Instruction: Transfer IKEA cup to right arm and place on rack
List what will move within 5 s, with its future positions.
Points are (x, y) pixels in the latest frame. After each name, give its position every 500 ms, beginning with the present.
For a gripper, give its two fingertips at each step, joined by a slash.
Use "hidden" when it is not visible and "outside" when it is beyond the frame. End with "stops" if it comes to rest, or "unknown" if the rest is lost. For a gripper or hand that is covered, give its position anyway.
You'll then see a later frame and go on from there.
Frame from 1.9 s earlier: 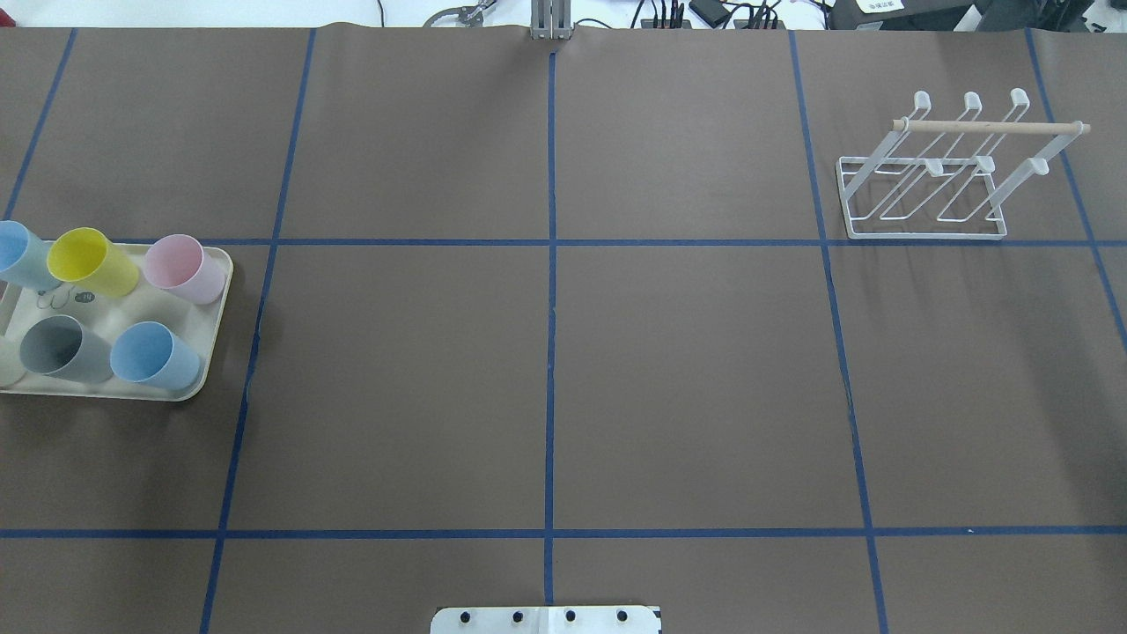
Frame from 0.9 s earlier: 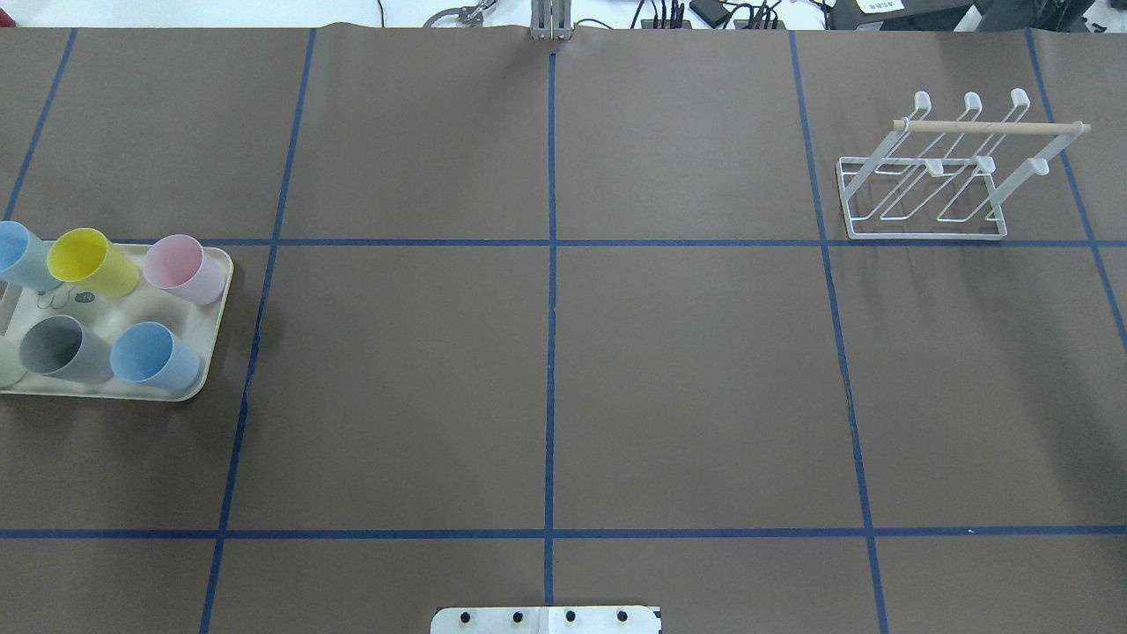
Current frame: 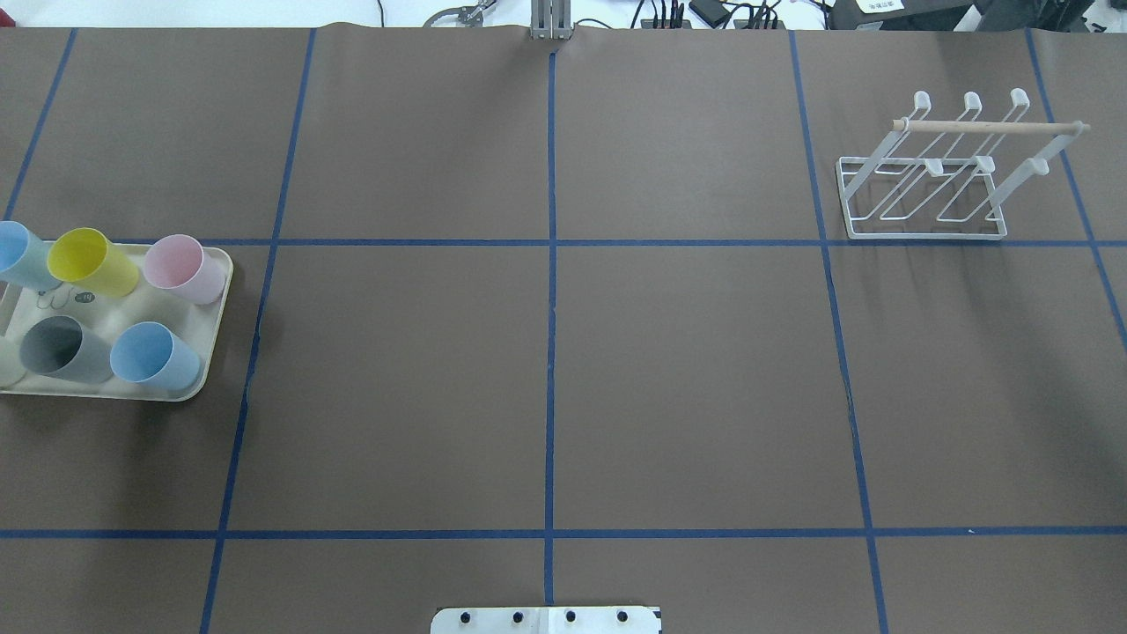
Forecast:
light blue cup: (26, 255) (26, 255) (26, 255) (26, 256) (26, 257) (23, 262) (11, 242) hidden hidden hidden (80, 18)
robot's left gripper: outside outside outside outside outside/(1, 260) outside outside outside outside outside (59, 28)/(61, 26)
robot's right gripper: outside outside outside outside outside outside outside outside (1111, 90)/outside outside/(1096, 3) outside

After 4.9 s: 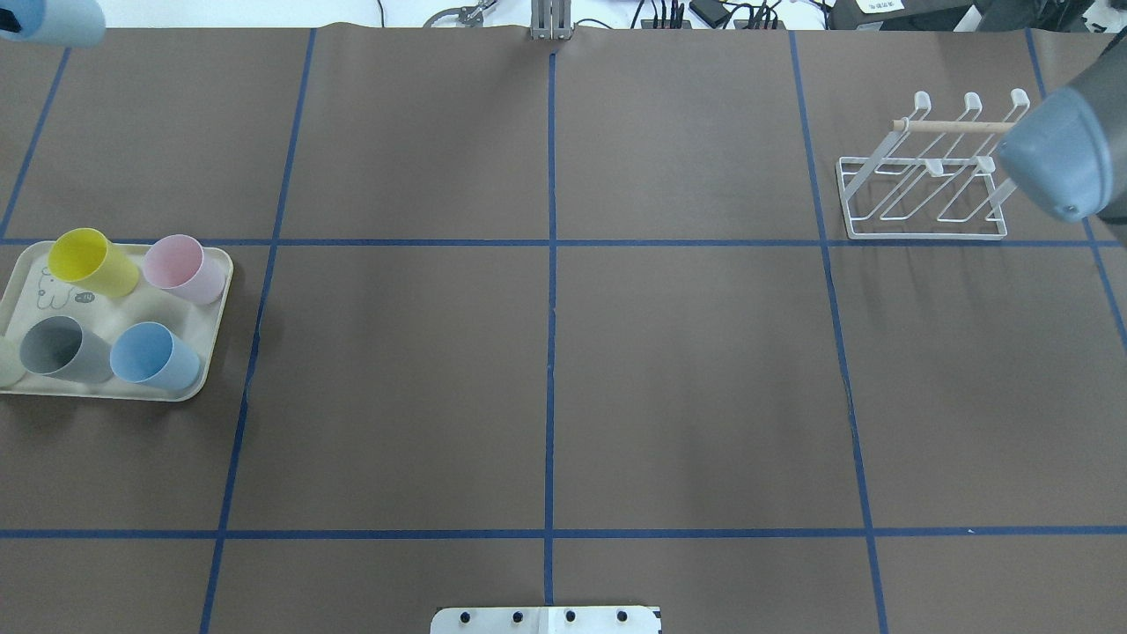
light blue cup: (53, 18) (177, 20) (290, 18) (358, 9) (400, 1) (435, 8) (466, 17) (489, 24) (499, 29) (508, 34) (513, 37)
robot's left gripper: (17, 26)/(18, 25) (182, 41)/(183, 39) (272, 48)/(272, 46) (354, 49)/(353, 46) (396, 25)/(395, 22) (428, 32)/(426, 30) (480, 52)/(478, 49) (498, 62)/(496, 59) (516, 79)/(515, 77) (523, 83)/(521, 81) (525, 83)/(523, 81)
robot's right gripper: outside outside/(799, 20) outside/(669, 56) outside/(602, 54) outside/(568, 55) outside/(554, 60) outside/(549, 69) stops

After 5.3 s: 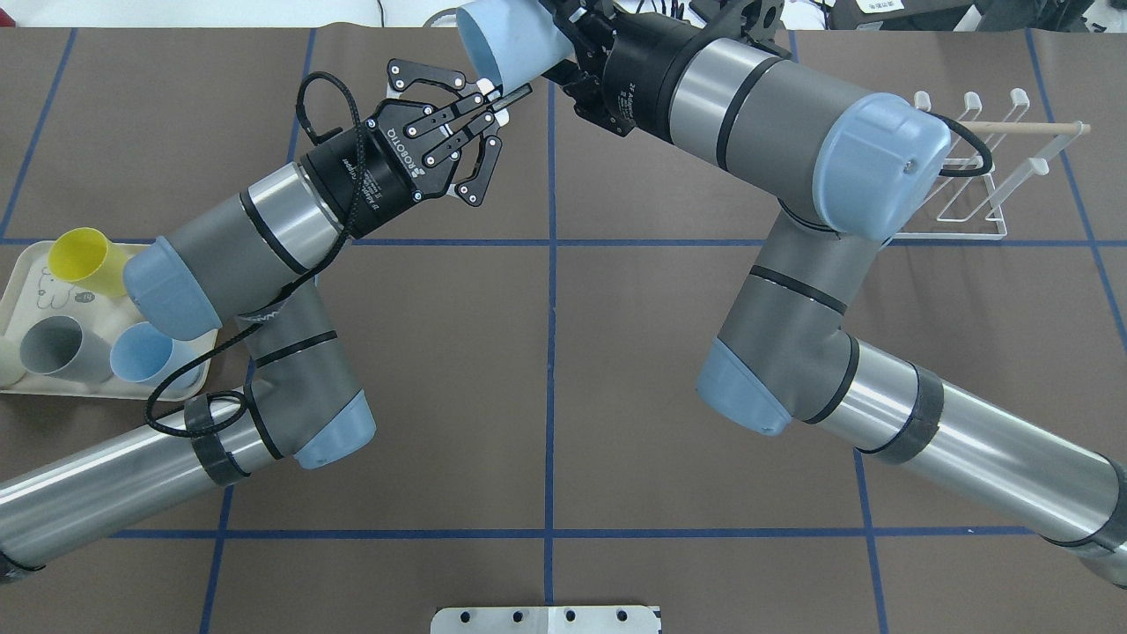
light blue cup: (514, 37) (512, 37) (535, 26) (615, 8) (771, 10) (927, 33) (1065, 62) (1120, 57) (1102, 109) (1095, 135) (1090, 149)
robot's left gripper: (526, 83)/(525, 81) (532, 94)/(520, 72) (536, 131)/(490, 44) (526, 140)/(475, 43) (522, 137)/(482, 44) (501, 126)/(496, 46) (403, 83)/(417, 12) (213, 51)/(241, 4) (128, 45)/(166, 14) (120, 46)/(160, 18) (118, 49)/(159, 20)
robot's right gripper: outside/(540, 60) outside/(535, 46) outside/(540, 37) outside outside outside/(950, 23) (1053, 21)/(1101, 34) outside (1098, 70)/outside (1070, 111)/outside (1061, 127)/(1125, 126)

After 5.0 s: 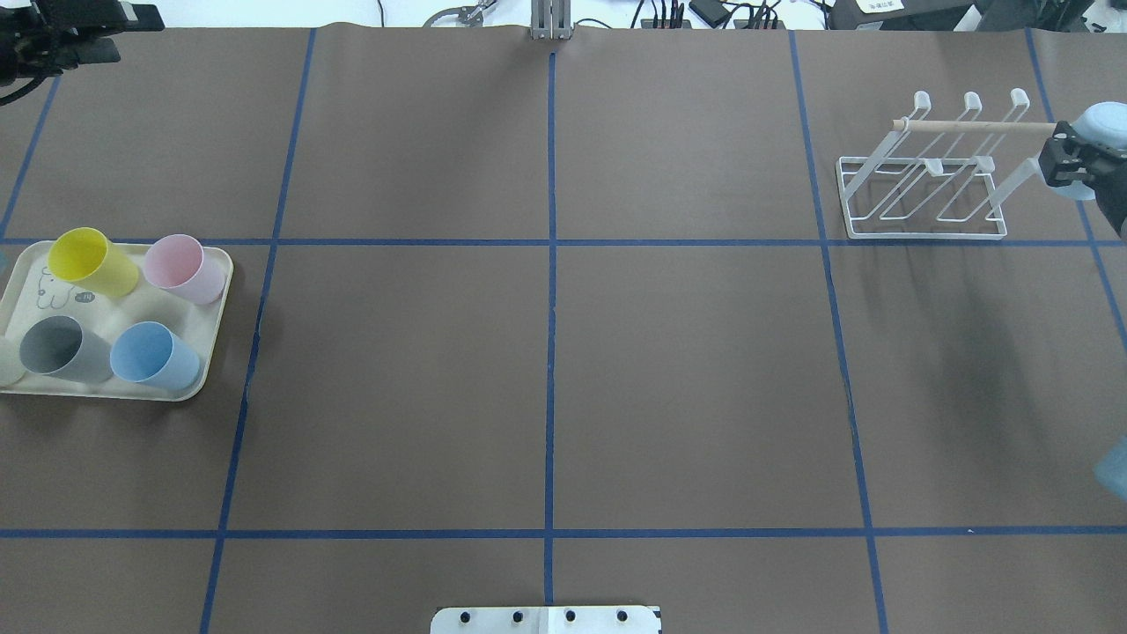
light blue cup: (1090, 150) (1082, 152) (1071, 149) (1067, 149) (1071, 152) (1070, 152) (1043, 174) (1023, 192) stops
robot's left gripper: (118, 49)/(158, 21) (115, 55)/(155, 27) (114, 57)/(155, 29) (114, 57)/(154, 29) (114, 56)/(154, 28) (113, 56)/(154, 28) (113, 56)/(154, 28) (109, 59)/(150, 33) (43, 109)/(102, 110) outside/(58, 207) outside/(53, 248)
robot's right gripper: (1061, 128)/(1125, 126) (1054, 131)/(1117, 129) (1041, 129)/(1103, 127) (1039, 129)/(1100, 127) (1042, 132)/(1104, 130) (1042, 132)/(1103, 131) (1030, 133)/(1114, 131) (1016, 115)/(1099, 113) (975, 114)/(1048, 122) (873, 110)/(934, 130) (814, 83)/(871, 114)

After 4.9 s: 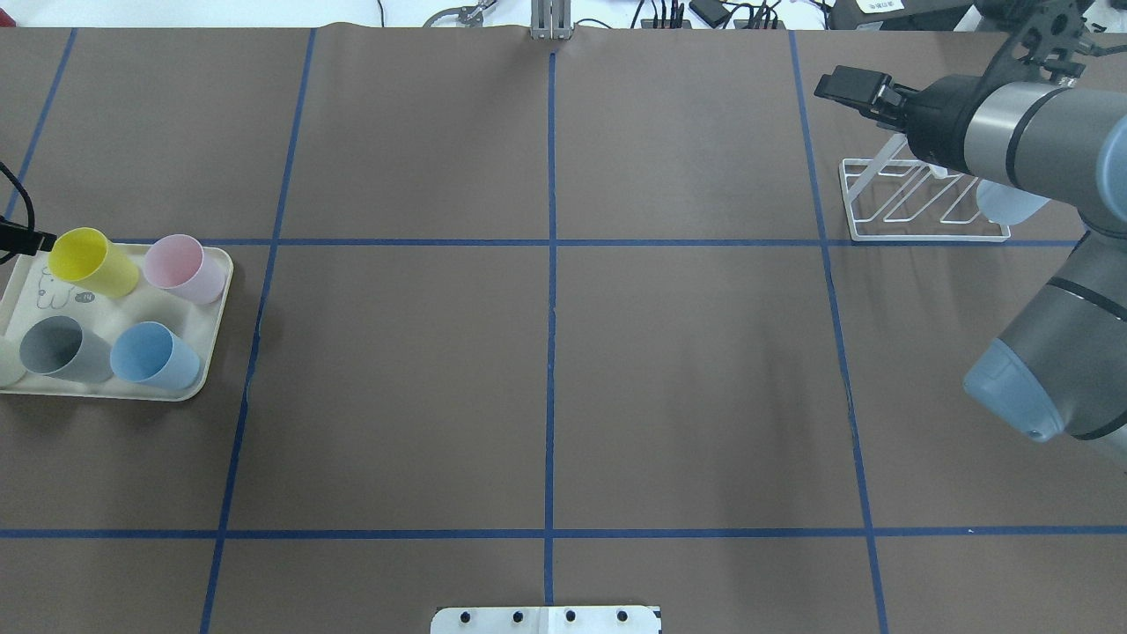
yellow cup: (93, 262) (93, 262) (93, 262) (93, 262) (94, 263) (95, 264) (80, 203) (64, 138) (68, 75) (137, 45) (213, 18)
robot's left gripper: outside/(51, 243) (9, 227)/(69, 252) (32, 234)/(87, 258) (51, 249)/(93, 269) (65, 257)/(90, 268) (73, 255)/(78, 258) (28, 220)/(30, 221) (5, 146)/(7, 147) (31, 77)/(33, 77) (115, 68)/(117, 66) (201, 41)/(201, 39)
robot's right gripper: (820, 88)/(878, 117) (806, 75)/(861, 108) (805, 74)/(860, 108) (805, 74)/(860, 107) (805, 73)/(860, 107) (806, 71)/(861, 105) (806, 70)/(861, 104) (795, 66)/(849, 102) (760, 43)/(812, 86) (710, 26)/(758, 82) (667, 14)/(701, 87)

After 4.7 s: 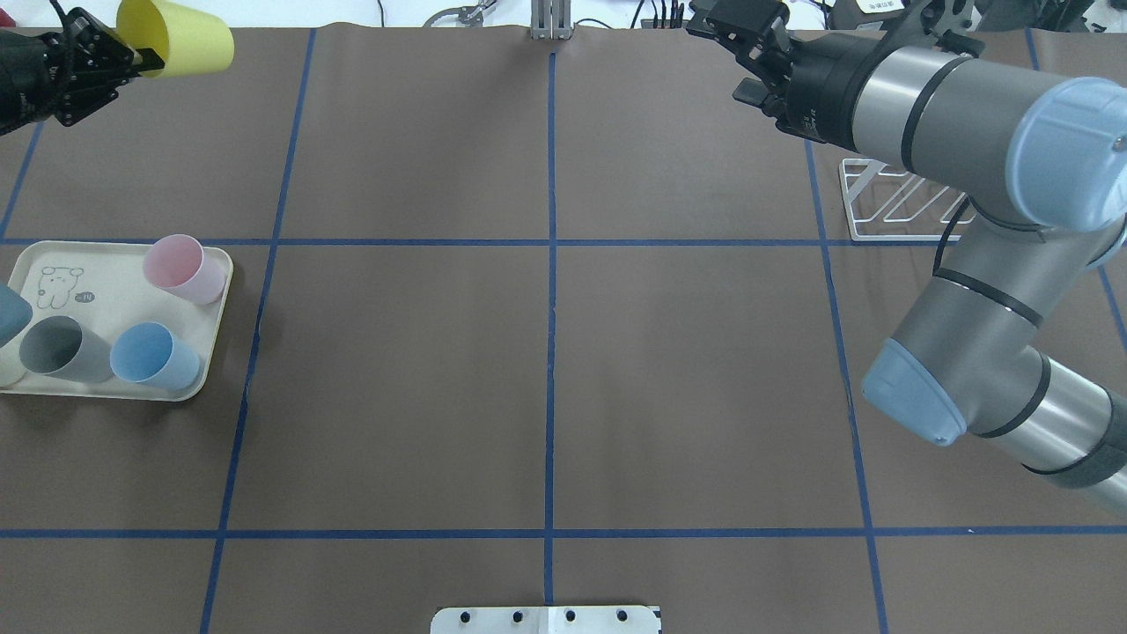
yellow cup: (174, 37) (251, 6) (337, 17) (411, 29) (460, 41) (509, 52) (540, 67) (561, 84) (569, 91) stops
robot's left gripper: (157, 60)/(157, 58) (242, 27)/(242, 24) (356, 47)/(355, 44) (435, 64)/(433, 61) (493, 80)/(492, 77) (516, 94)/(515, 92) (547, 112)/(546, 109) (562, 124)/(562, 121) (576, 135)/(575, 132) stops
robot's right gripper: (693, 25)/(735, 86) (633, 16)/(663, 95) (600, 23)/(623, 109) (586, 22)/(605, 111) (565, 32)/(587, 116) (570, 32)/(592, 114) (571, 32)/(593, 114) (572, 32)/(594, 114) (572, 32)/(594, 114) (573, 30)/(594, 108) (573, 33)/(591, 104)

